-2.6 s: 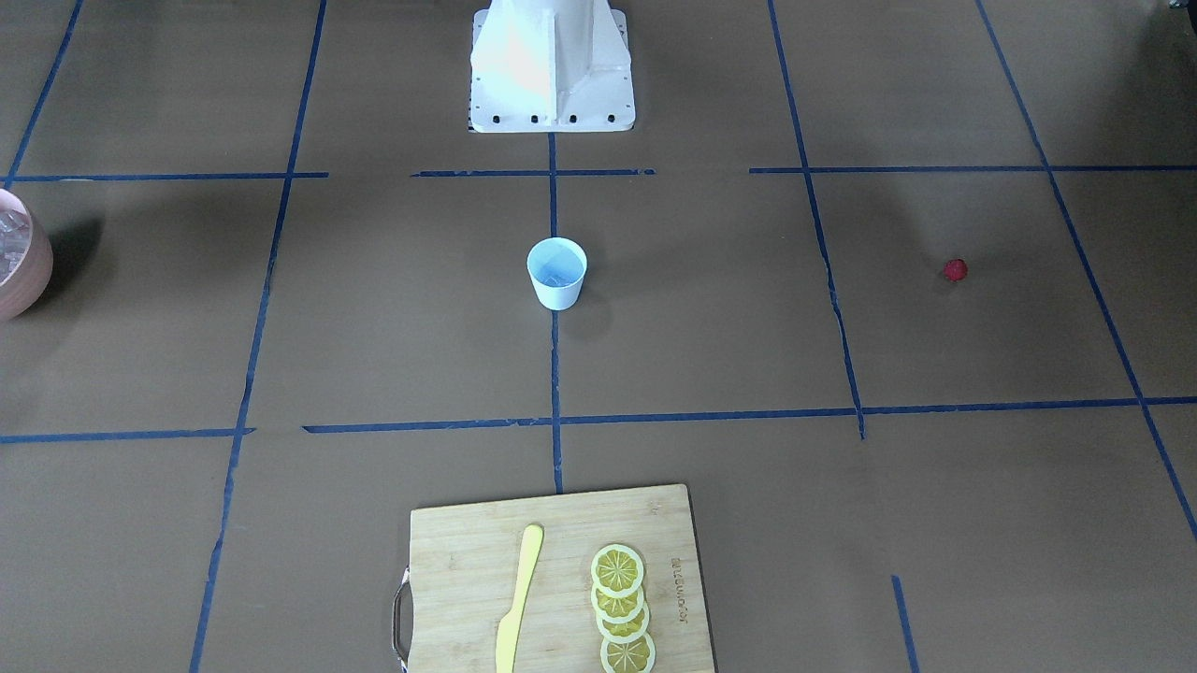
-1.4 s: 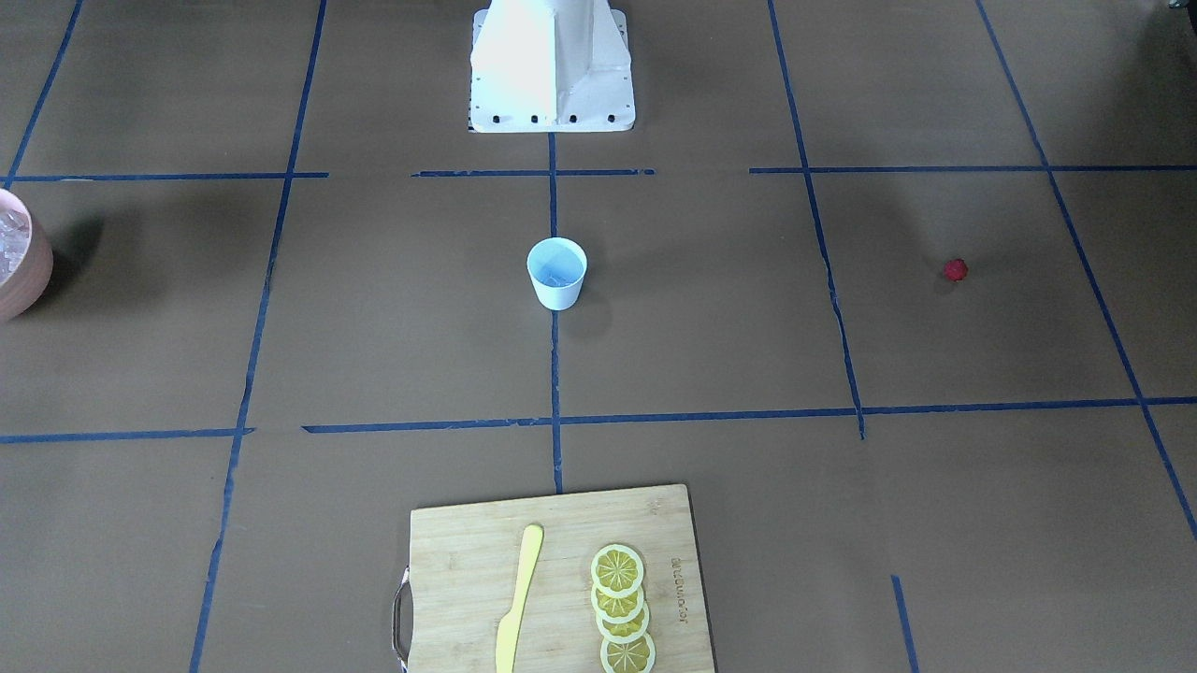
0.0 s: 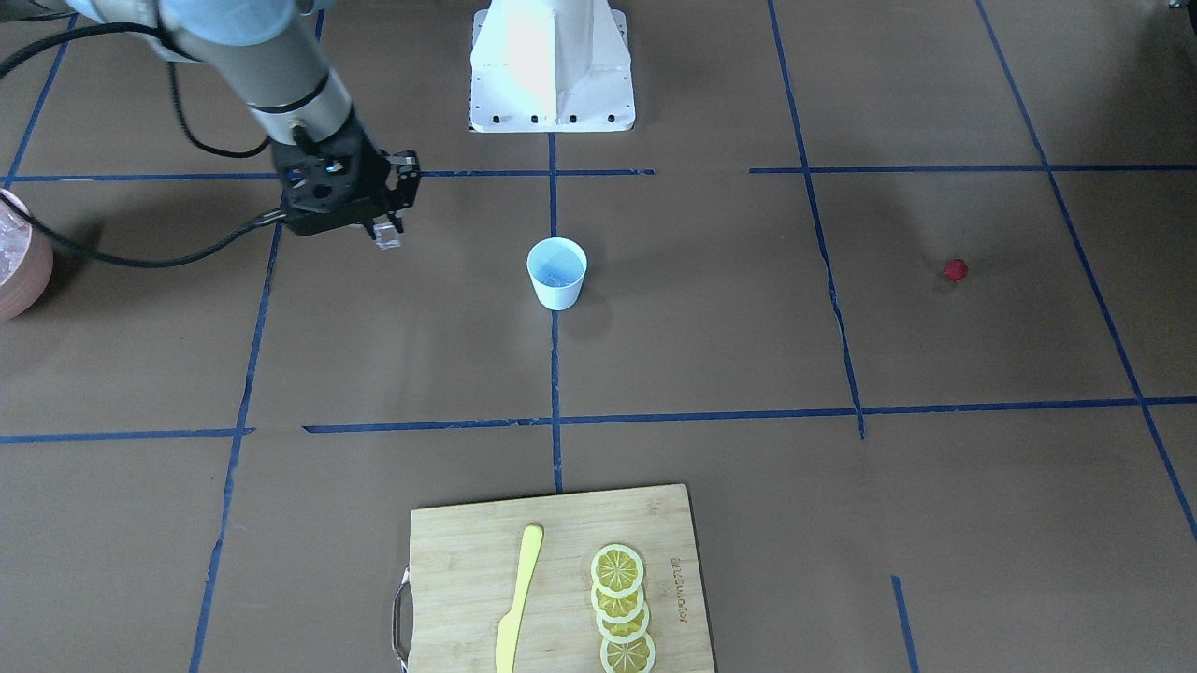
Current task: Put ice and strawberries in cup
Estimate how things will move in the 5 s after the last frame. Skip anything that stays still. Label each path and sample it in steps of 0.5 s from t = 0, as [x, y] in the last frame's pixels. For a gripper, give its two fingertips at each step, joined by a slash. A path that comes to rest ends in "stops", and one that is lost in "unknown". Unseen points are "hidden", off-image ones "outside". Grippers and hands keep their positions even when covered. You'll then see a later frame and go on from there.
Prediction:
clear ice cube: [387, 234] [506, 230] [532, 237] [547, 244] [554, 258] [557, 275] stops
robot's left gripper: outside outside outside outside outside outside/[1145, 231] [1122, 238]/[1061, 240] [1022, 246]/[966, 253] [986, 250]/[932, 257] [980, 264]/[926, 271] [981, 263]/[928, 271]
robot's right gripper: [396, 229]/[376, 234] [525, 221]/[507, 225] [558, 232]/[541, 235] [561, 236]/[542, 239] [584, 223]/[521, 233] [496, 218]/[420, 228] [367, 228]/[284, 242] [223, 238]/[131, 255] [136, 240]/[39, 259] stops

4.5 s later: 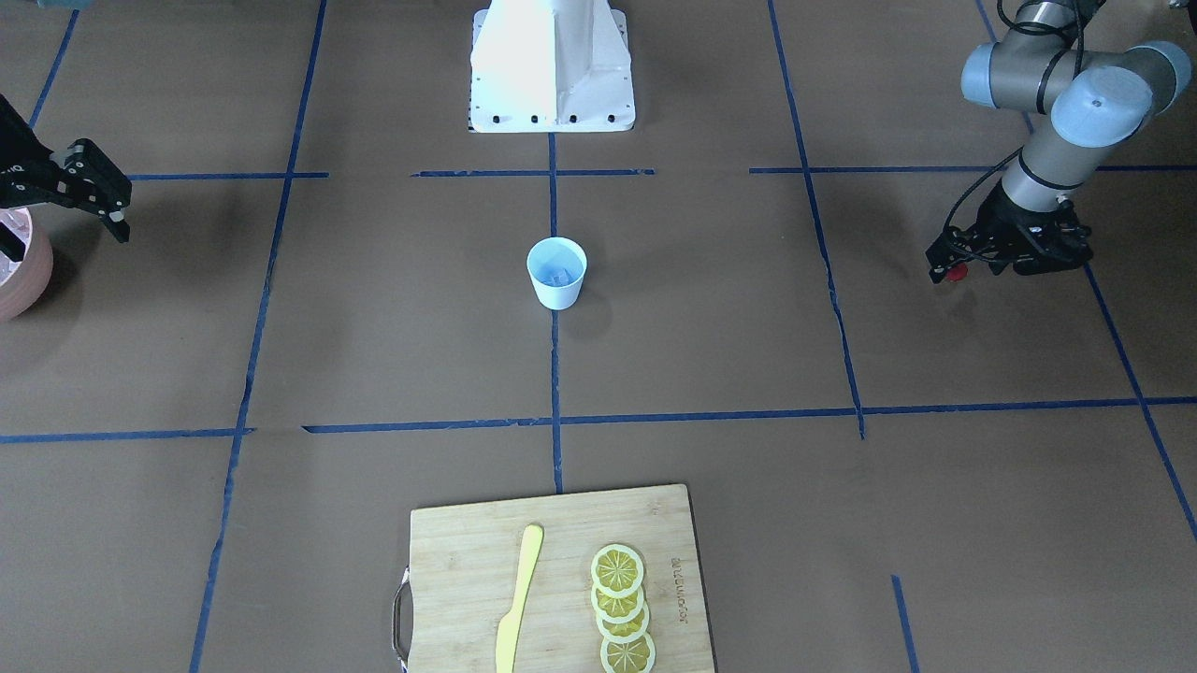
red strawberry: [954, 269] [954, 269] [954, 269] [954, 269] [949, 255] [945, 239] [889, 229] [779, 223] [670, 217] hidden hidden
robot's left gripper: [980, 264]/[926, 271] [980, 263]/[928, 271] [978, 263]/[929, 270] [976, 263]/[930, 269] [961, 267]/[938, 270] [947, 250]/[929, 252] [912, 222]/[891, 226] [798, 204]/[775, 209] [678, 215]/[657, 221] [593, 252]/[572, 258] [572, 247]/[551, 253]
robot's right gripper: [130, 241]/[34, 260] [130, 242]/[35, 260] [131, 241]/[35, 260] [131, 240]/[35, 259] [131, 240]/[35, 259] [128, 238]/[32, 257] [62, 234]/outside outside outside outside outside

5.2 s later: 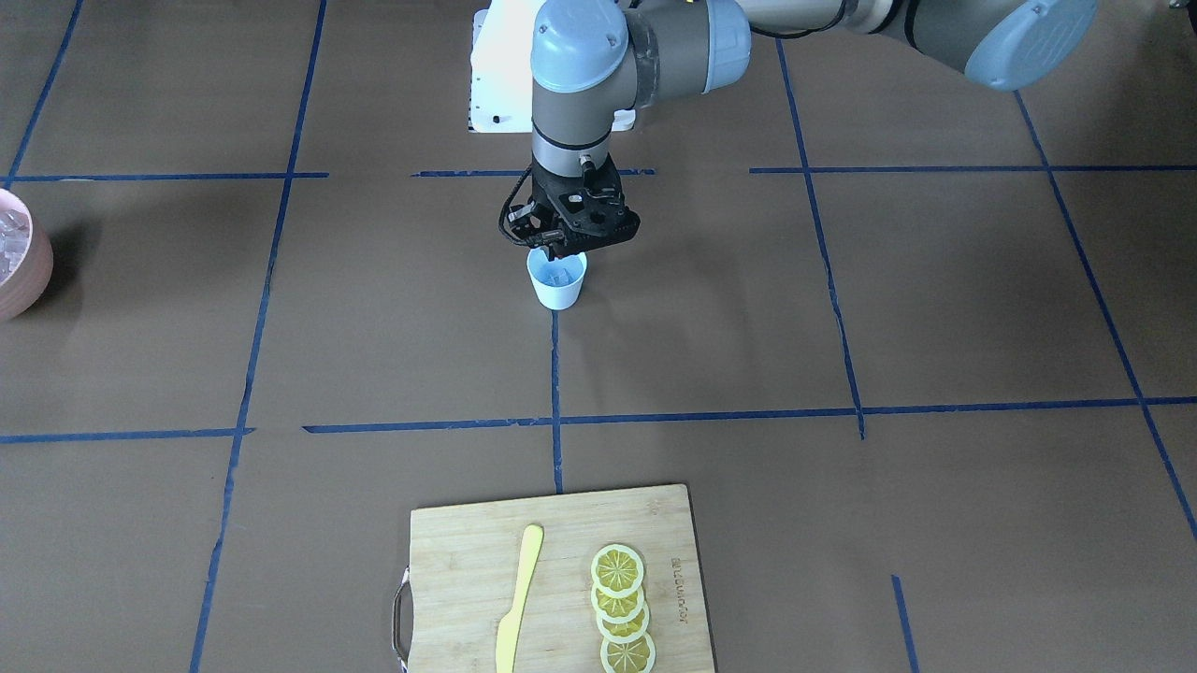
robot's left gripper: [568, 243]/[548, 248] [578, 240]/[541, 249] [591, 230]/[526, 245] [646, 240]/[575, 253] [788, 257]/[712, 265] [946, 276]/[861, 279] [1137, 266]/[1050, 258] outside/[1154, 238] outside/[1193, 238] outside outside

